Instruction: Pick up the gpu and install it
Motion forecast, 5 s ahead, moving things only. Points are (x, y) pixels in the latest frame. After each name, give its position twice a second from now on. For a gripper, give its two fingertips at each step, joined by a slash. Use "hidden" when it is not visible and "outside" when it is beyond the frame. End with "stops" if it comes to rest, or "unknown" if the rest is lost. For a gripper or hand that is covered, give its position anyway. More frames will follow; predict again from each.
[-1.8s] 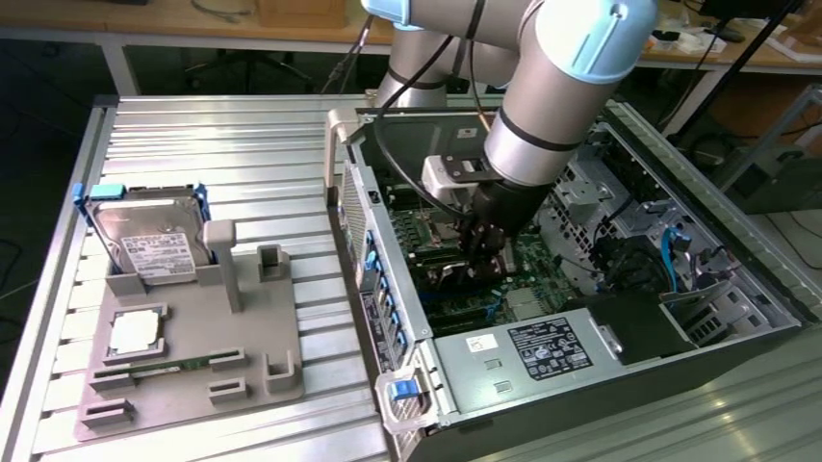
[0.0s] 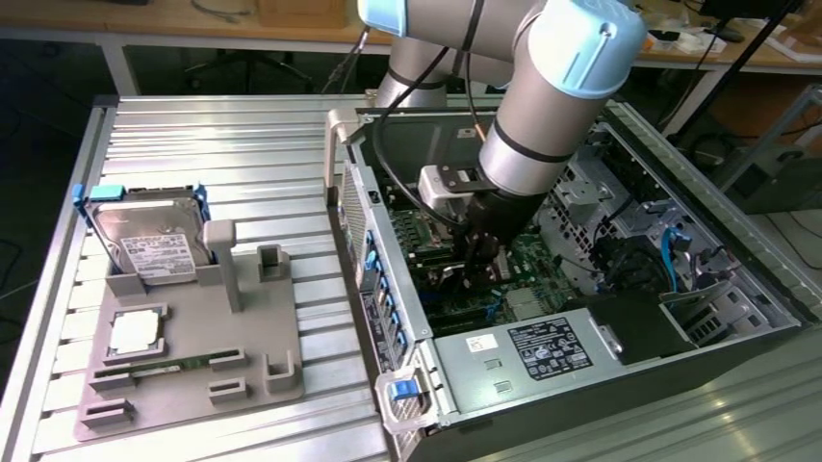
gripper: (454, 268)/(462, 289) (456, 262)/(464, 283) (460, 254)/(468, 274) (460, 253)/(468, 273) (463, 260)/(465, 267) stops

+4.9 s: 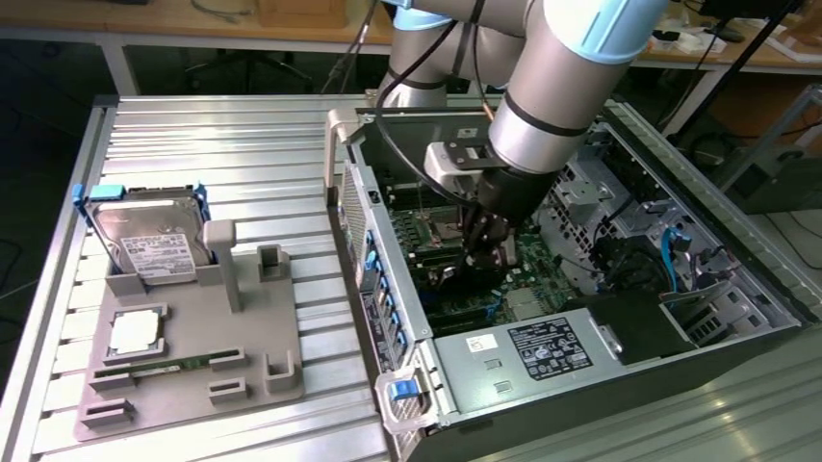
gripper: (463, 265)/(463, 266) (467, 256)/(468, 256) (470, 248)/(470, 248) (467, 247)/(467, 247) (461, 248)/(461, 248) (451, 249)/(451, 250) (442, 250)/(442, 251) (432, 252)/(432, 252) (422, 253)/(422, 253) (415, 254)/(415, 254) (411, 256)/(411, 257)

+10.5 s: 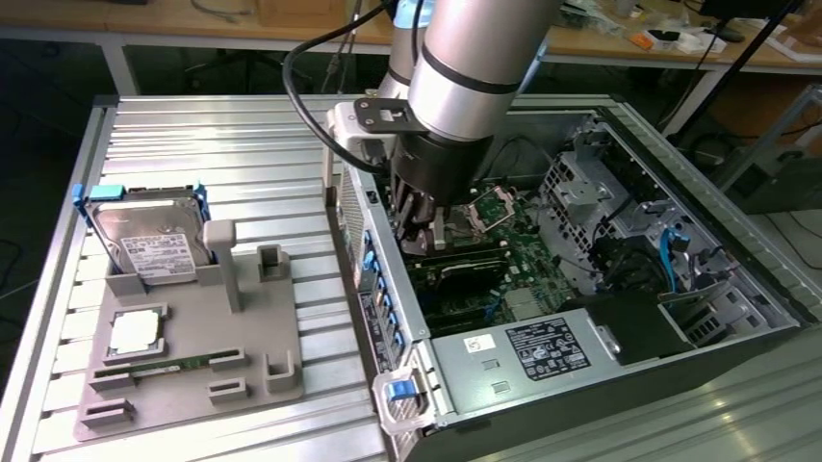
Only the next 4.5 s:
gripper: (396, 254)/(396, 254) (396, 254)/(396, 254) (395, 255)/(395, 256) (395, 257)/(395, 258) (396, 255)/(396, 255) (399, 250)/(399, 251) (407, 249)/(407, 250) (420, 248)/(420, 248) (441, 245)/(441, 246) (450, 244)/(450, 245)

